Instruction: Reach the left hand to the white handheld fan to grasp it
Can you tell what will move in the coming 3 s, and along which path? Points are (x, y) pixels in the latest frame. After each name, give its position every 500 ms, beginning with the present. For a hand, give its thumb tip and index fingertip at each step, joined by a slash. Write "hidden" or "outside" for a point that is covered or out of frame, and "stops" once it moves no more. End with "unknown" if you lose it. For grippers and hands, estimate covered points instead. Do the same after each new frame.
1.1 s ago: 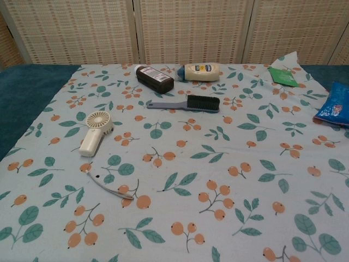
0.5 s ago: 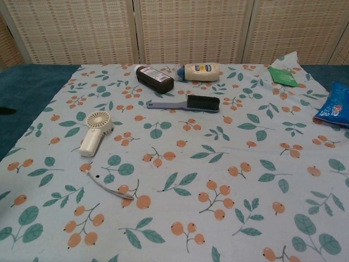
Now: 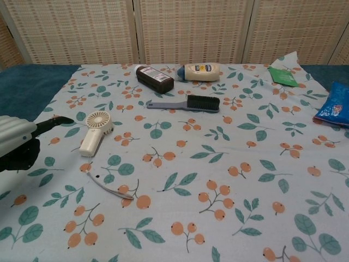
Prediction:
silver and black robot hand: (33, 148)/(74, 122) (52, 150)/(91, 124) (59, 153)/(96, 129) (59, 153)/(96, 129) (58, 152)/(95, 128) (56, 155)/(94, 130) (54, 151)/(92, 126)

